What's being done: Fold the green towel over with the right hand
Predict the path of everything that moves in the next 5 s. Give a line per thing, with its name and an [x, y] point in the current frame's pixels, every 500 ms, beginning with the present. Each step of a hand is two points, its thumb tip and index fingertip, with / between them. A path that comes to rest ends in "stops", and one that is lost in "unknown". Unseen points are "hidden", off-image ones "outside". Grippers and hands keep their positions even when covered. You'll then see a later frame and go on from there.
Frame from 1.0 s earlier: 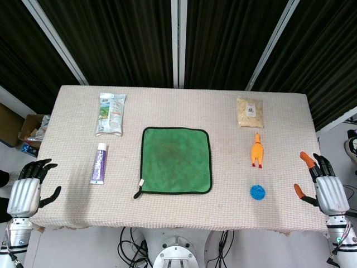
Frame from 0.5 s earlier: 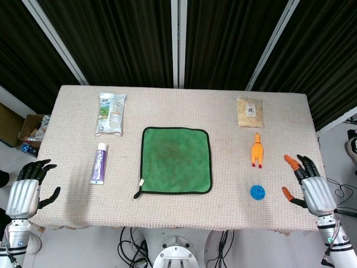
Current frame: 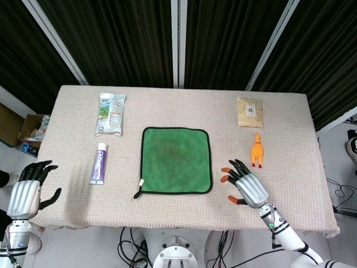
green towel with grey backing: [176, 161] [176, 161] [176, 161] [176, 161] [182, 166] [190, 176] [191, 177] [188, 173] [185, 171] stops
right robot hand: [229, 197]/[221, 180] [210, 194]/[202, 183] [206, 193]/[199, 185] [205, 192]/[199, 184] [216, 198]/[210, 190] [222, 198]/[216, 192] [207, 183]/[202, 179] [187, 167]/[183, 162] [174, 157]/[170, 152] [169, 155]/[161, 146] [179, 157]/[160, 133]

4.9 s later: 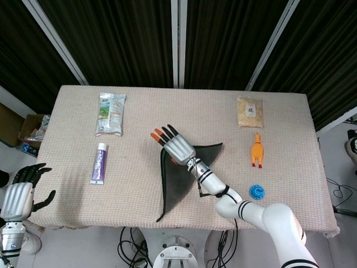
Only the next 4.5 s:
green towel with grey backing: [184, 170] [184, 170] [184, 170] [184, 170] [186, 168] [184, 170] [177, 178] [176, 181] stops
right robot hand: [172, 160]/[151, 135] [206, 148]/[194, 127] [216, 148]/[210, 136] [221, 148]/[218, 142] [224, 142]/[221, 136] [211, 146]/[205, 140] [171, 180]/[168, 175] [161, 201]/[156, 197] [160, 206]/[153, 201] [197, 175]/[181, 156]

